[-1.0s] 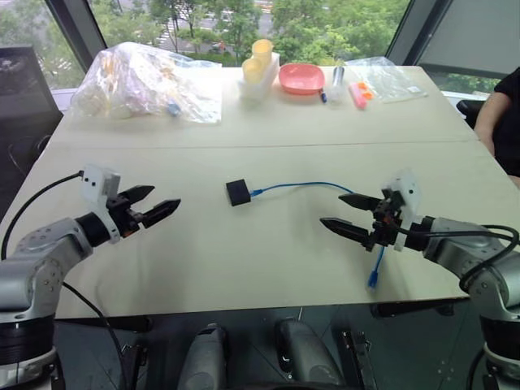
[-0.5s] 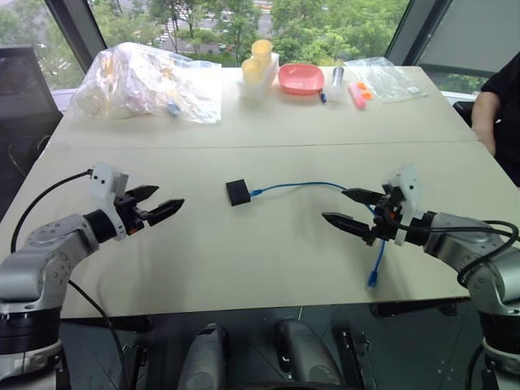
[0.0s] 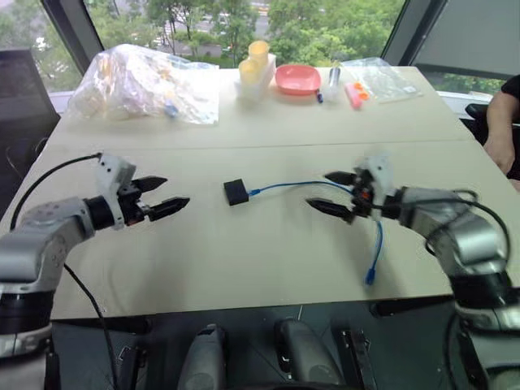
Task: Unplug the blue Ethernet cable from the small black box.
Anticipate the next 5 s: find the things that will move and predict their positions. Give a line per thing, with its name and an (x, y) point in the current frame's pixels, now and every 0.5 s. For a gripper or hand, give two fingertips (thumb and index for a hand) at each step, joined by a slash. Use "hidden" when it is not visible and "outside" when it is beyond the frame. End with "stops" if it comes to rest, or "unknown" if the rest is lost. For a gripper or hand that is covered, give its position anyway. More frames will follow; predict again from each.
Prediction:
small black box: (236, 193) (232, 193) (231, 191) (243, 132) (242, 128) (234, 133) (230, 132) (225, 125) (219, 118) (219, 123) (221, 126)
blue Ethernet cable: (338, 208) (336, 210) (333, 209) (336, 186) (335, 179) (331, 180) (329, 178) (326, 175) (324, 171) (327, 175) (324, 177)
left gripper: (168, 180)/(190, 199) (168, 168)/(184, 192) (166, 185)/(185, 207) (199, 141)/(214, 149) (225, 134)/(239, 143) (238, 130)/(248, 137) (239, 127)/(248, 132) (237, 120)/(245, 123) (235, 113)/(243, 115) (235, 119)/(243, 121) (236, 122)/(243, 124)
right gripper: (323, 175)/(305, 200) (258, 178)/(251, 202) (248, 194)/(246, 199) (262, 137)/(262, 141) (263, 130)/(263, 135) (255, 133)/(257, 139) (255, 131)/(254, 139) (257, 125)/(251, 138) (260, 119)/(249, 136) (255, 117)/(245, 131) (253, 120)/(242, 135)
human hand on the left: (513, 163)/(505, 175) (518, 163)/(508, 172) (511, 154)/(500, 166) (516, 152)/(506, 164) (518, 152)/(510, 163) (513, 150)/(504, 163) (512, 150)/(503, 163) (513, 151)/(504, 164) stops
human hand on the right: outside (509, 175)/(515, 184) (500, 169)/(504, 177) stops

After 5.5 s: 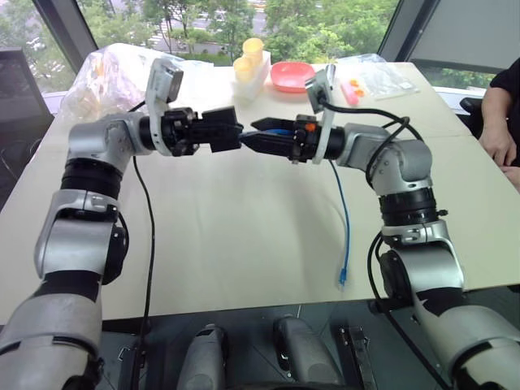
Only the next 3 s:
small black box: (222, 129) (225, 139) (230, 151) (235, 175) (224, 177) (227, 192) (232, 201)
blue Ethernet cable: (322, 179) (334, 188) (349, 200) (360, 206) (363, 209) (368, 215) (372, 219)
left gripper: (236, 125)/(244, 128) (238, 135)/(246, 139) (241, 147)/(249, 151) (244, 170)/(252, 175) (226, 166)/(242, 175) (208, 164)/(234, 178) (189, 154)/(218, 167)
right gripper: (250, 124)/(239, 139) (262, 140)/(254, 148) (283, 155)/(274, 161) (305, 171)/(286, 179) (318, 156)/(290, 166) (325, 155)/(297, 161) (331, 152)/(305, 155)

